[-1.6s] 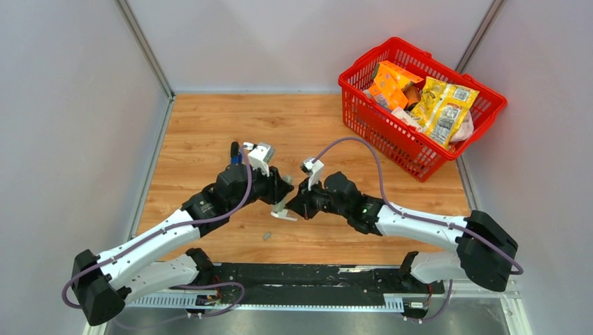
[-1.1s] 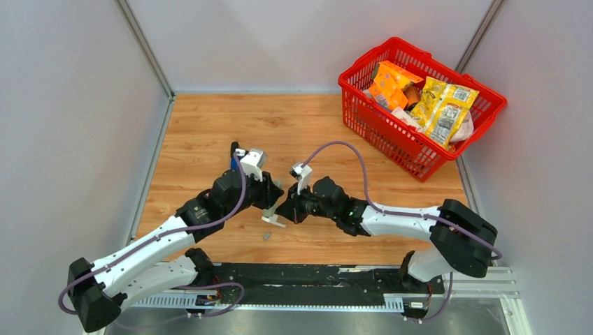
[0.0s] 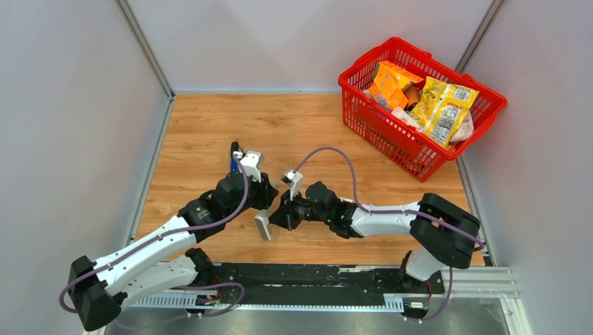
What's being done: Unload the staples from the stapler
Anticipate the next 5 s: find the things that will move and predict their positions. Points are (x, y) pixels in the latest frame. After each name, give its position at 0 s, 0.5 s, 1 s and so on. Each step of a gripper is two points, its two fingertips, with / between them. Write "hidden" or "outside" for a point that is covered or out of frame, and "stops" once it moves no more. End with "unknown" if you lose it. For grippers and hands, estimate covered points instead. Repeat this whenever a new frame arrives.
grey and white stapler: (266, 211) (265, 211) (263, 212) (267, 205) (269, 190) (269, 181) (272, 176) (273, 175) (276, 179) (285, 188) (295, 199)
robot's left gripper: (269, 188)/(276, 189) (270, 189)/(277, 191) (272, 187)/(278, 189) (276, 180)/(283, 182) (276, 169)/(282, 172) (276, 156)/(282, 159) (276, 154)/(282, 156) (276, 159)/(282, 161) (276, 163)/(281, 166) (291, 173)/(295, 178) (302, 185)/(303, 192)
robot's right gripper: (267, 220)/(267, 220) (263, 222)/(263, 222) (263, 224)/(263, 224) (268, 218)/(268, 218) (284, 216)/(284, 216) (277, 227)/(277, 227) (263, 220)/(263, 220) (271, 200)/(271, 200) (288, 188)/(288, 188) (303, 192)/(303, 192) (307, 214)/(307, 214)

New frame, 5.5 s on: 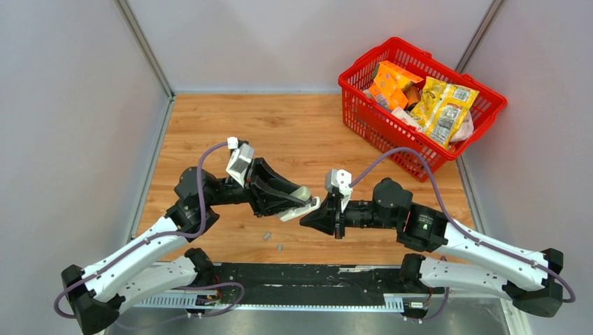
grey and white stapler: (297, 205) (304, 211) (307, 216) (302, 205) (291, 182) (273, 165) (255, 160) (255, 163) (257, 165) hidden hidden
robot's left gripper: (306, 192)/(305, 200) (318, 201)/(315, 210) (320, 215)/(318, 226) (320, 202)/(321, 210) (295, 168)/(300, 172) (271, 151)/(277, 152) (254, 150)/(260, 150) (251, 153)/(259, 153) (248, 149)/(263, 149) (254, 139)/(268, 140) (277, 167)/(288, 171)
robot's right gripper: (300, 222)/(300, 222) (296, 219)/(296, 219) (298, 225)/(298, 225) (313, 208)/(313, 208) (317, 199)/(317, 199) (315, 205)/(315, 205) (310, 209)/(310, 209) (307, 210)/(307, 210) (306, 211)/(307, 211) (311, 208)/(318, 202) (350, 188)/(359, 188)

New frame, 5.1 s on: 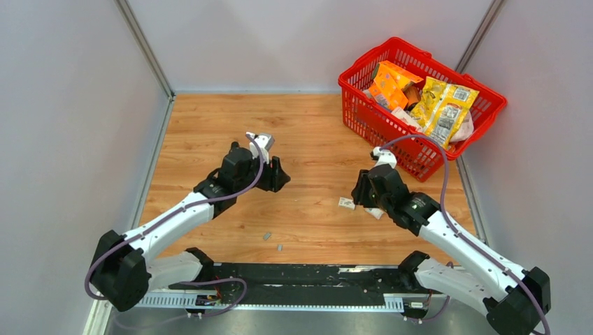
robot's left gripper: (278, 174)/(289, 178) (270, 189)/(280, 193) (256, 190)/(266, 192) (236, 191)/(248, 192) (233, 193)/(246, 193) stops
robot's right gripper: (352, 193)/(361, 193) (326, 222)/(335, 219) (292, 233)/(305, 229) (271, 239)/(289, 236) (272, 246)/(288, 246) (273, 245)/(286, 247) (272, 246)/(283, 247) (274, 247)/(281, 247) (276, 247)/(281, 247) (279, 245)/(282, 245) (296, 231)/(299, 232)

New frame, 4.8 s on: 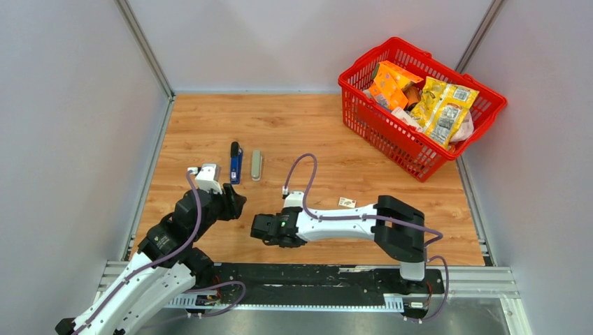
robot's right gripper: (290, 237)/(293, 237) (318, 220)/(321, 220) (350, 212)/(354, 213) (370, 207)/(373, 209) (374, 207)/(378, 209) (372, 208)/(376, 210) (373, 211)/(377, 214) (362, 201)/(367, 204) (320, 210)/(330, 211) (282, 229)/(287, 229) (273, 237)/(273, 237)

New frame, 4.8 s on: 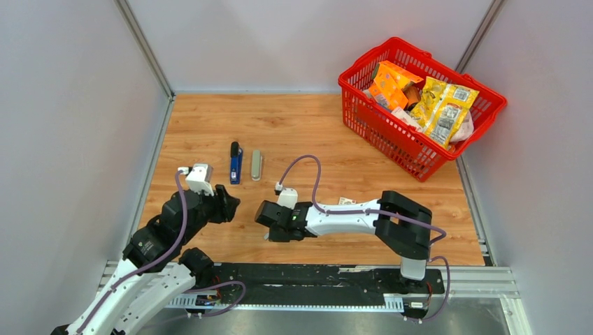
robot's left gripper: (225, 198)/(239, 199) (225, 198)/(238, 199) (224, 198)/(238, 199) (224, 198)/(238, 199) (222, 197)/(236, 198) (220, 196)/(234, 198) (216, 196)/(230, 197) stops
robot's right gripper: (274, 236)/(274, 236) (270, 237)/(270, 237) (268, 231)/(268, 231) (267, 229)/(268, 229) (262, 230)/(271, 230) (255, 227)/(264, 227) (255, 231)/(264, 231) (257, 232)/(265, 231) (260, 231)/(266, 230) (262, 230)/(264, 230) (293, 224)/(295, 224)

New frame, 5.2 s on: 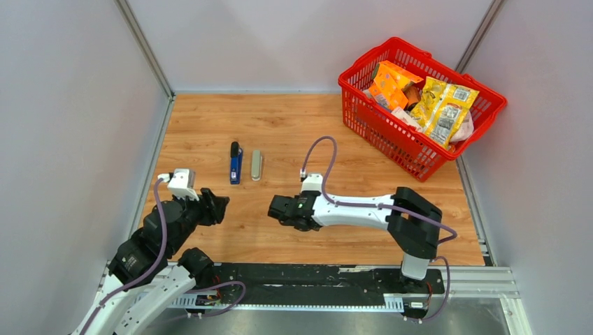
robot's left gripper: (212, 196)/(228, 197) (213, 196)/(229, 197) (214, 196)/(229, 197) (214, 196)/(229, 197) (214, 196)/(229, 197) (214, 196)/(229, 197) (214, 196)/(229, 197) (214, 196)/(229, 197) (217, 196)/(232, 198) (239, 199)/(253, 201) (267, 196)/(273, 197)
robot's right gripper: (310, 216)/(313, 217) (345, 209)/(347, 210) (366, 208)/(369, 209) (374, 210)/(376, 211) (374, 209)/(376, 210) (374, 210)/(376, 211) (374, 209)/(377, 211) (373, 209)/(378, 212) (373, 204)/(379, 207) (378, 204)/(384, 208) (385, 211)/(390, 215)

